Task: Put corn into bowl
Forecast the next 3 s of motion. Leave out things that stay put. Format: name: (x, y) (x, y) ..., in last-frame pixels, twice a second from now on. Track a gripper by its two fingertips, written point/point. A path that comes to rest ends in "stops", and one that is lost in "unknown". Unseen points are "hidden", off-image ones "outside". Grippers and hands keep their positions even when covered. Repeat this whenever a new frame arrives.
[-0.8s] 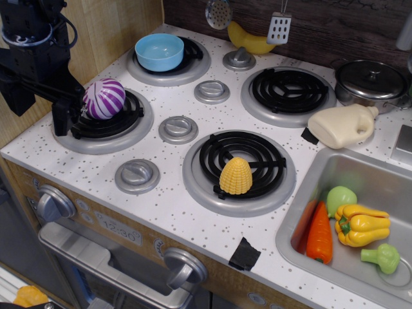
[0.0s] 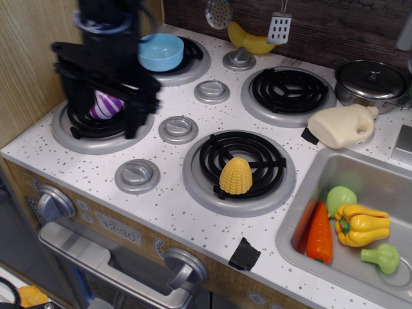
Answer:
yellow toy corn: (236, 176) (236, 176) (236, 176) (234, 174) (231, 172) (211, 127) (183, 69)
black robot gripper: (81, 117)/(131, 138) (130, 142)/(180, 159) (179, 168)/(229, 181) (204, 176)/(249, 186) (211, 174)/(251, 180) (193, 129)/(229, 136) (168, 70)/(199, 79)

